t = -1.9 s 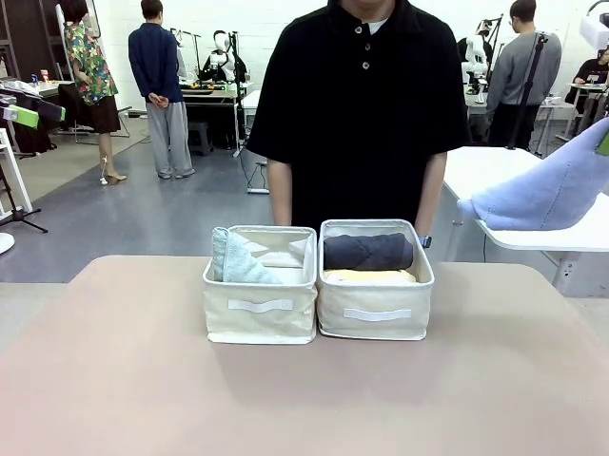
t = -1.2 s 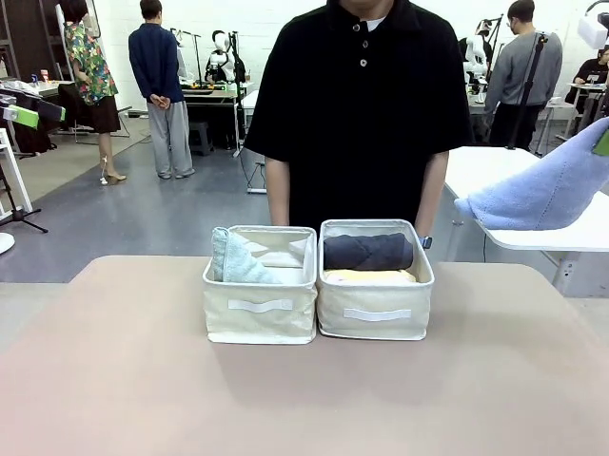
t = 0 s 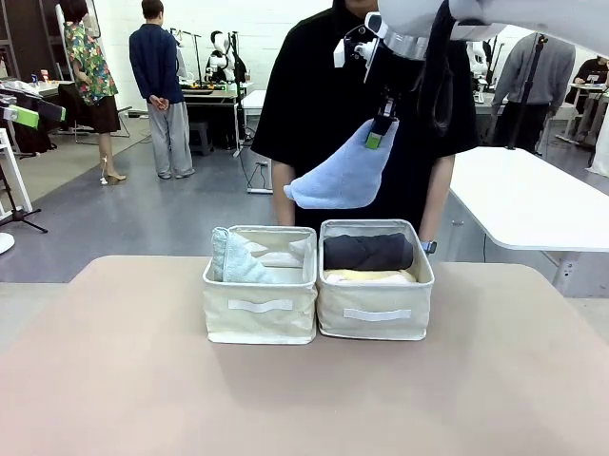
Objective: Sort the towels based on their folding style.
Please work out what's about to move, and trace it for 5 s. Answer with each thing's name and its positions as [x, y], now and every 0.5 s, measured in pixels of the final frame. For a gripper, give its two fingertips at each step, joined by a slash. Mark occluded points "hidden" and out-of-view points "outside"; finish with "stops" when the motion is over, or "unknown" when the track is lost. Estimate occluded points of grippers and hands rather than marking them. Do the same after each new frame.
rolled blue towel: [346, 175] [344, 174] [342, 173] [304, 187] [278, 204] [276, 223] [283, 232] [284, 231] [281, 240] [280, 253] [280, 257]
robot's right gripper: [372, 143]/[371, 147] [366, 142]/[365, 145] [367, 142]/[366, 146] [326, 161]/[325, 164] [300, 176]/[299, 179] [299, 194]/[298, 197] [303, 207]/[302, 209] [309, 201]/[309, 204] [298, 214]/[297, 217] [291, 232]/[291, 235] [288, 243]/[288, 247]

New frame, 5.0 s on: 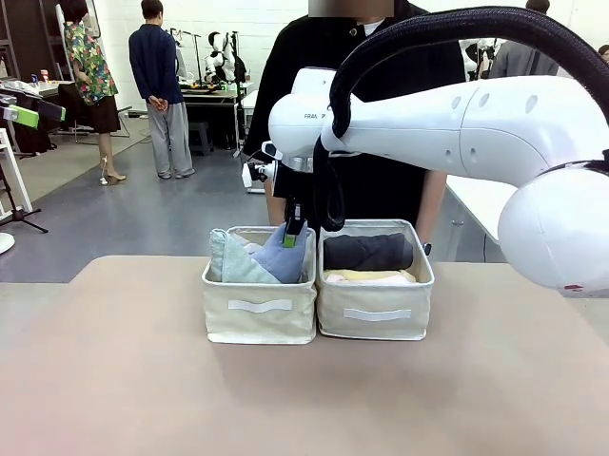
robot's right gripper: [288, 243]/[288, 247] [287, 241]/[287, 247] [284, 232]/[286, 249] [283, 230]/[285, 249] [296, 222]/[298, 240] [379, 167]/[378, 187] [496, 177]/[495, 207] [496, 177]/[493, 207] [501, 173]/[497, 204] [512, 164]/[511, 193] outside

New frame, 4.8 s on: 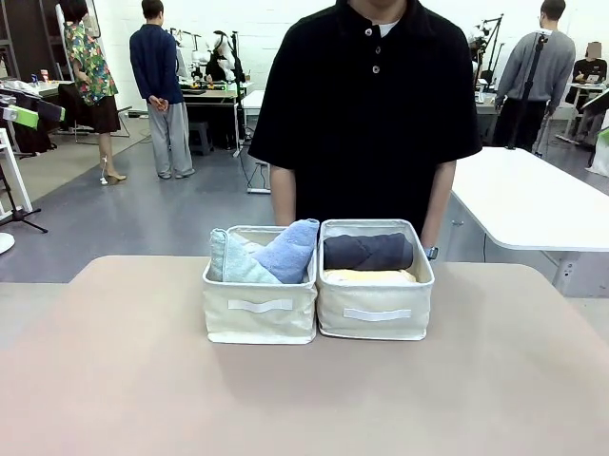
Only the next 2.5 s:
robot's right gripper: [591, 114]/[602, 140] outside outside outside stops

